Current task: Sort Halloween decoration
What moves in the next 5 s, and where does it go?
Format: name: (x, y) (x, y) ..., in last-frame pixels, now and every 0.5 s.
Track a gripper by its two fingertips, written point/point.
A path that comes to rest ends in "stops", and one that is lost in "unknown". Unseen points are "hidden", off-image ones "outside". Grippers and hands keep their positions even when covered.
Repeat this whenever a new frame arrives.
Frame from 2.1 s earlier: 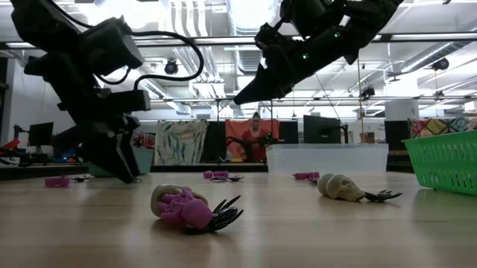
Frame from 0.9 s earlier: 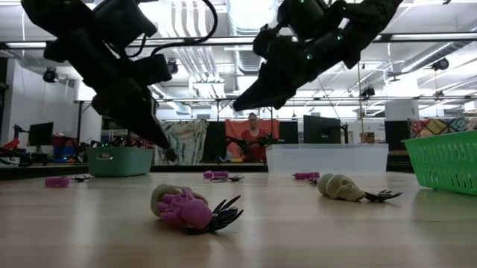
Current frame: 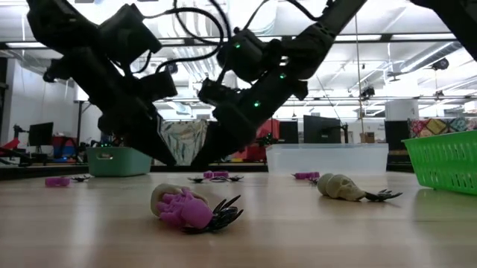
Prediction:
black plastic spider: (197, 180) (198, 179) (199, 180) (200, 180) (200, 179) (200, 179) (198, 177) (194, 169) (191, 164) hidden hidden
robot's left gripper: (173, 165)/(173, 165) (181, 168)/(181, 168) (193, 161)/(193, 161) (194, 185)/(194, 185) (191, 187)/(191, 187) (194, 186)/(194, 186) (194, 186)/(194, 186) (192, 181)/(192, 181) (180, 142)/(179, 142) (153, 120)/(153, 118) (120, 130)/(119, 127)
robot's right gripper: (192, 169)/(195, 167) (190, 165)/(193, 165) (208, 163)/(209, 165) (205, 166)/(207, 167) (210, 176)/(207, 171) (205, 173)/(201, 167) (199, 192)/(197, 186) (198, 186)/(198, 186) (189, 156)/(189, 156) (212, 128)/(212, 128) (287, 136)/(287, 136)

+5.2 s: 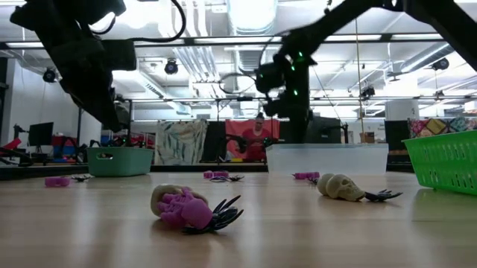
purple toy skeleton: (57, 182) (57, 182) (57, 182) (57, 182) (57, 182) (79, 164) (107, 141) (129, 124) hidden hidden hidden
robot's left gripper: (117, 131)/(116, 128) (110, 136)/(110, 133) (75, 150)/(68, 150) (65, 168)/(51, 172) (58, 183)/(42, 190) (64, 177)/(63, 177) (125, 116)/(125, 116) (118, 129)/(118, 129) (117, 136)/(118, 137) (120, 135)/(124, 137) (172, 114)/(175, 114)
robot's right gripper: (299, 149)/(299, 149) (295, 154)/(297, 154) (286, 124)/(288, 125) (292, 102)/(294, 105) (292, 99)/(293, 102) (292, 99)/(293, 102) (292, 97)/(293, 100) (292, 97)/(293, 100) (290, 95)/(291, 99) (289, 94)/(291, 98) (288, 90)/(291, 97)

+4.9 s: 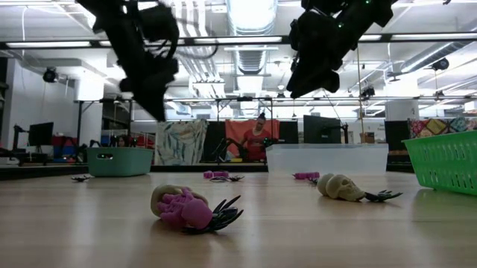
beige toy skull: (332, 185) (332, 185) (332, 185) (332, 185) (332, 185) (332, 185) (332, 185) (334, 185) (363, 186) (386, 186) (385, 186)
robot's left gripper: (161, 120)/(164, 121) (201, 95)/(200, 96) (207, 110)/(202, 112) (181, 88)/(171, 86) (132, 84)/(113, 83) (131, 84)/(114, 86) (130, 84)/(114, 85) (130, 84)/(114, 85) (130, 85)/(114, 86) (129, 87)/(113, 89) (128, 88)/(112, 89)
robot's right gripper: (288, 91)/(291, 97) (309, 98)/(310, 104) (352, 59)/(352, 74) (337, 81)/(342, 93) (335, 147)/(337, 146) (330, 168)/(332, 165) (326, 179)/(328, 175) (321, 187)/(323, 183) (324, 187)/(325, 186) (336, 158)/(336, 158) (393, 150)/(378, 150)

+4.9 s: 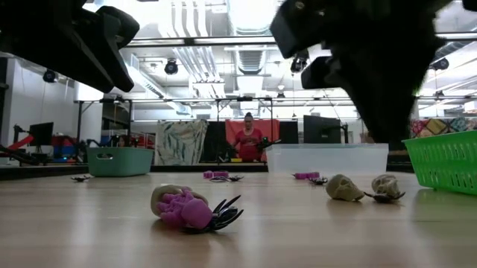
beige toy skull: (385, 186) (385, 186) (378, 186) (338, 175) (310, 181) (298, 184) (298, 184) (298, 184) (298, 184) (295, 184) (294, 171)
robot's left gripper: (128, 88)/(112, 89) (129, 88)/(114, 89) (132, 87)/(117, 88) (132, 86)/(118, 87) (129, 88)/(115, 89) (139, 84)/(127, 86) (144, 79)/(133, 81) (144, 79)/(133, 81) (143, 83)/(133, 85) stops
robot's right gripper: (391, 141)/(382, 142) (410, 173)/(377, 167) (396, 193)/(371, 185) (351, 182)/(349, 181) (321, 135)/(321, 135) (294, 133)/(295, 134) (304, 172)/(311, 174) (285, 171)/(292, 172) (297, 199)/(303, 196) (296, 196)/(298, 195) (288, 184)/(290, 184)

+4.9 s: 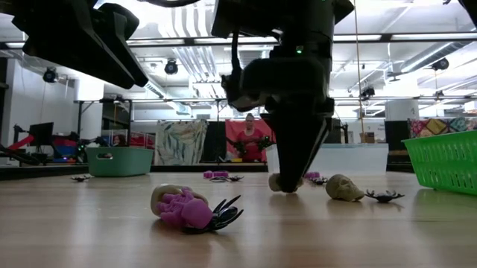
beige toy skull: (285, 182) (328, 124) (431, 96) hidden hidden hidden hidden hidden hidden hidden hidden
robot's left gripper: (144, 83)/(133, 85) (142, 85)/(132, 88) (141, 86)/(131, 89) (141, 86)/(132, 89) (143, 85)/(133, 88) (143, 85)/(134, 88) (142, 85)/(134, 88) (143, 85)/(134, 88) (154, 71)/(153, 71) (89, 131)/(86, 133) (96, 142)/(96, 142)
robot's right gripper: (289, 189)/(291, 189) (341, 126)/(341, 127) (446, 99)/(443, 100) outside outside outside outside outside (316, 74)/(315, 77) (266, 56)/(270, 59) (271, 87)/(272, 86)

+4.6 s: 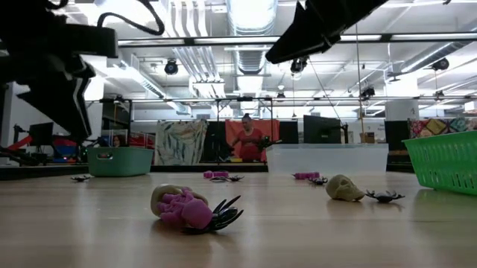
black plastic spider: (81, 179) (81, 179) (81, 179) (81, 179) (81, 179) (81, 179) (81, 179) (83, 178) (94, 178) (100, 180) (103, 181)
robot's left gripper: (89, 136)/(86, 138) (89, 147)/(89, 147) (93, 158)/(95, 158) (85, 167)/(91, 171) (85, 164)/(91, 169) (77, 170)/(84, 179) (79, 176)/(84, 182) (81, 178)/(81, 179) (98, 159)/(98, 159) (114, 144)/(114, 144) (103, 151)/(103, 151)
robot's right gripper: (267, 60)/(271, 63) (269, 92)/(270, 91) (262, 91)/(266, 95) (262, 91)/(266, 95) (262, 91)/(267, 95) (262, 91)/(267, 95) (261, 88)/(265, 93) (261, 88)/(265, 93) (261, 88)/(265, 93) (259, 82)/(260, 87) (247, 58)/(247, 64)

